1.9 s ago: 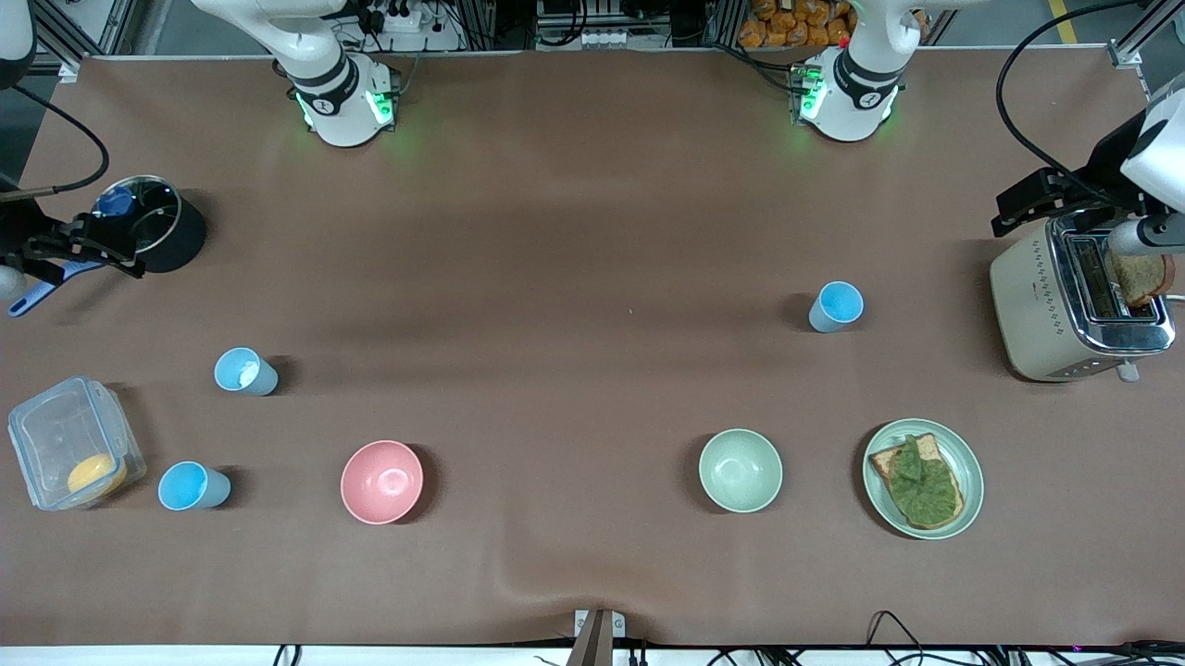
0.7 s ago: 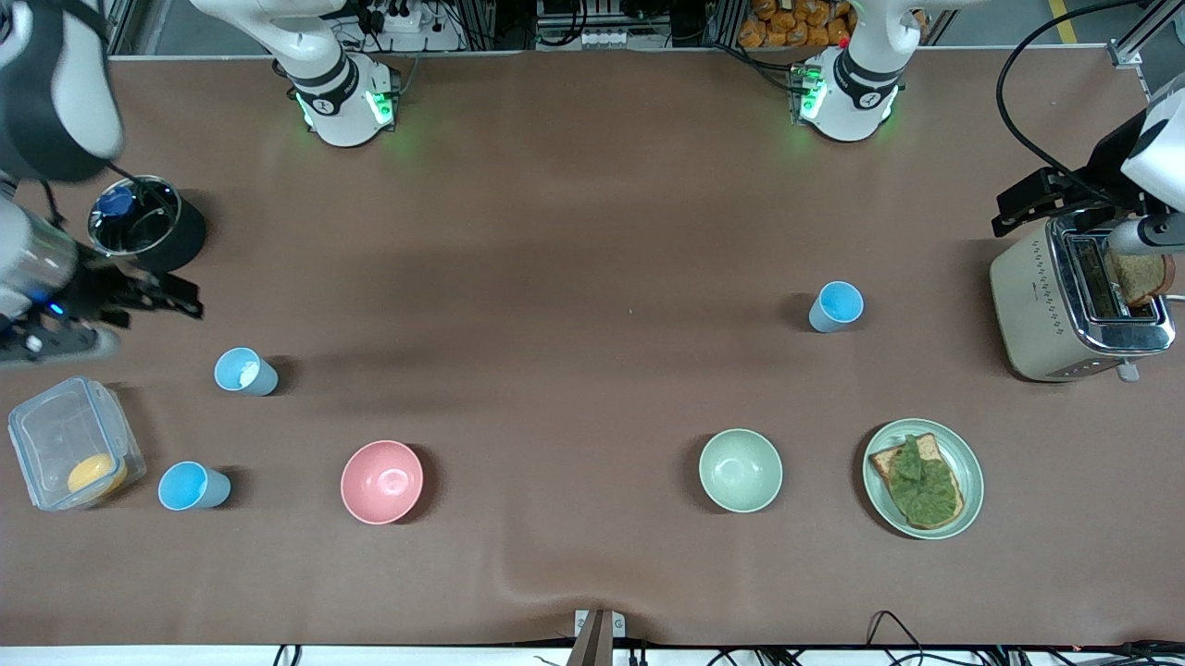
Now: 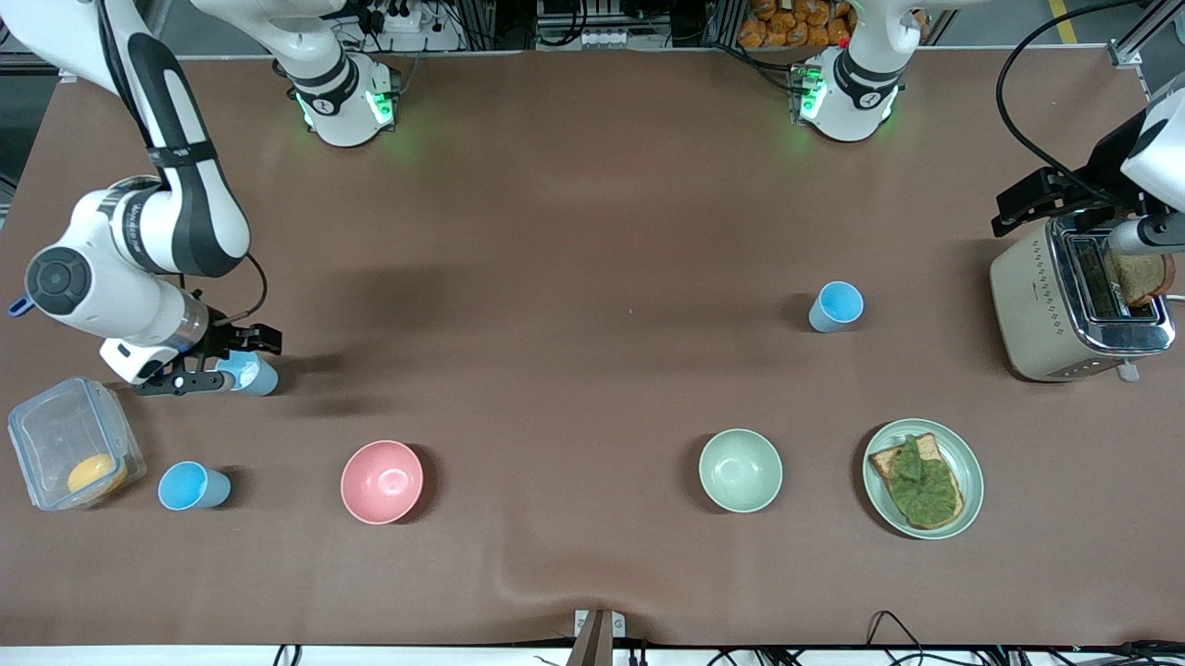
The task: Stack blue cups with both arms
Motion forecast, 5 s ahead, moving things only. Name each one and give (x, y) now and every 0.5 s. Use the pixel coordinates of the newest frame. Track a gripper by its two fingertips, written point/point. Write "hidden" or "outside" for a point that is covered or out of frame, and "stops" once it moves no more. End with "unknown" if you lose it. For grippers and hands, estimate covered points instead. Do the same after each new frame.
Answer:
pale blue cup: (244, 372) (244, 372) (242, 370) (239, 368) hidden hidden hidden hidden hidden (622, 309) (622, 309)
robot's left gripper: (999, 230)/(1074, 226) (999, 230)/(1074, 226) (999, 230)/(1074, 226) (999, 230)/(1074, 226) (999, 230)/(1074, 226) (999, 230)/(1075, 226) (1001, 230)/(1076, 226) (997, 229)/(1072, 226) (939, 230)/(1014, 234) (936, 242)/(1009, 246) (954, 250)/(1028, 251)
robot's right gripper: (225, 353)/(275, 349) (243, 368)/(284, 367) (260, 371)/(274, 370) (254, 365)/(256, 365) (299, 356)/(301, 356) (544, 325)/(546, 324) (627, 310)/(628, 310) (614, 307)/(640, 305) (578, 310)/(633, 311) (406, 347)/(467, 360) (232, 321)/(296, 327)

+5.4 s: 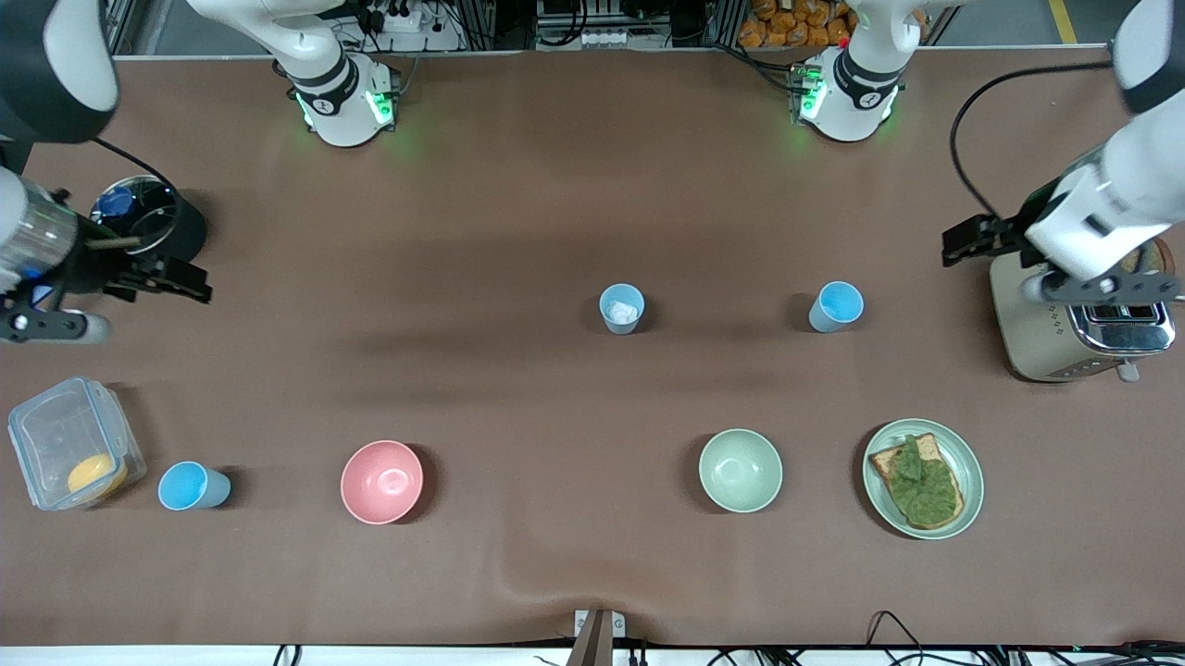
blue cup: (835, 307) (835, 307) (835, 307) (835, 307) (835, 307) (830, 307) (815, 308) (801, 309) (714, 290) (641, 281) (620, 287)
robot's left gripper: (947, 260)/(1018, 260) (892, 287)/(955, 290) (852, 306)/(905, 309) (844, 303)/(895, 305) (843, 299)/(891, 302) (855, 303)/(877, 305) (865, 309)/(867, 310) (841, 309)/(843, 309) (733, 285)/(734, 285) (662, 275)/(663, 275) (634, 276)/(636, 276)
robot's right gripper: (135, 294)/(204, 295) (120, 285)/(190, 284) (92, 276)/(163, 277) (80, 255)/(153, 256) (80, 255)/(152, 257) (77, 256)/(150, 258) (78, 259)/(151, 260) (78, 259)/(151, 260) (69, 261)/(143, 260) (74, 258)/(146, 262) (81, 254)/(152, 260)

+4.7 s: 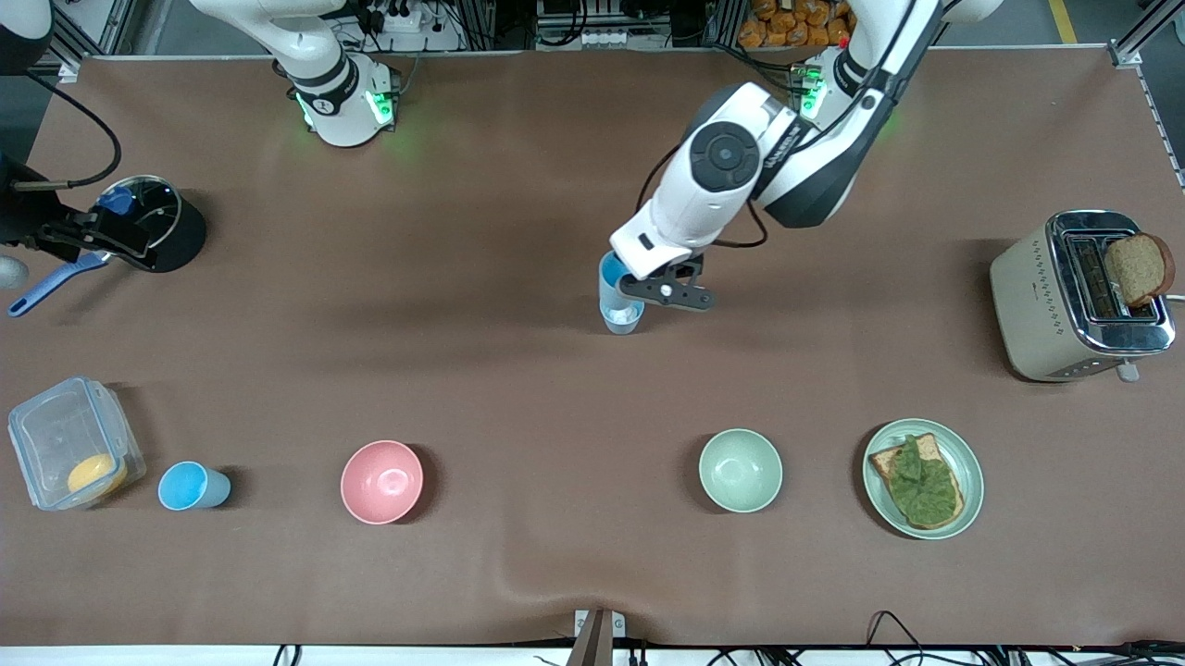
robot's left gripper: (644, 275)/(645, 275) (641, 284)/(643, 284) (646, 290)/(647, 290) (645, 291)/(646, 291) (642, 291)/(648, 292) (625, 292)/(667, 298) (678, 298)/(735, 300) (832, 264)/(896, 267) (932, 232)/(1004, 238) (978, 202)/(1055, 205) (998, 208)/(1075, 208)

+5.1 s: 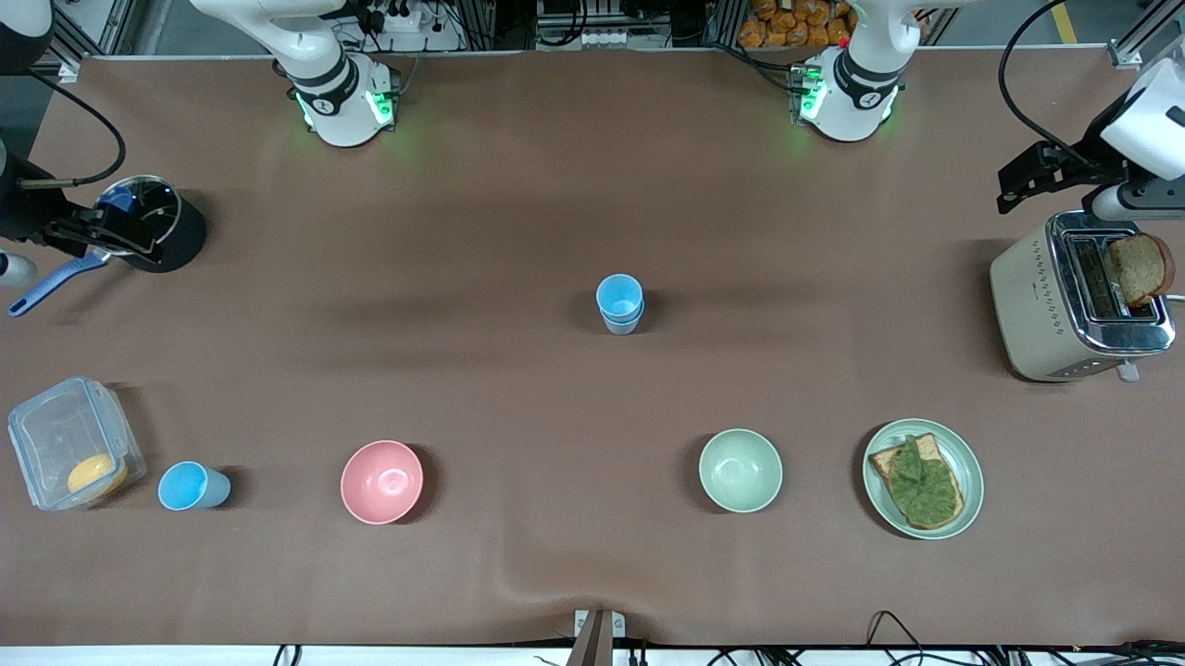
robot's right gripper: (87, 250)/(157, 256) (86, 250)/(156, 256) (84, 250)/(154, 256) (84, 250)/(154, 256) (82, 251)/(152, 256) (79, 252)/(148, 258) (77, 251)/(147, 257) (74, 246)/(147, 251) (57, 221)/(134, 224) stops

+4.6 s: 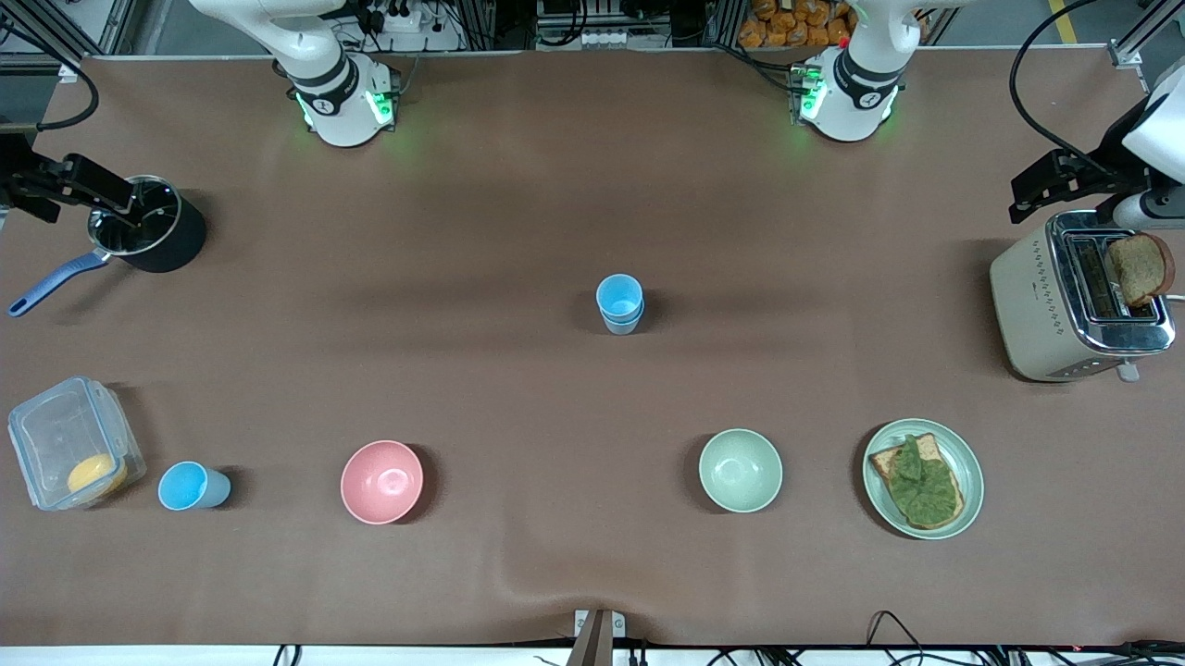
robot's left gripper: (1016, 217)/(1096, 216) (1017, 217)/(1096, 216) (1019, 220)/(1098, 219) (1016, 218)/(1094, 216) (1003, 214)/(1084, 214) (994, 212)/(1074, 213) stops

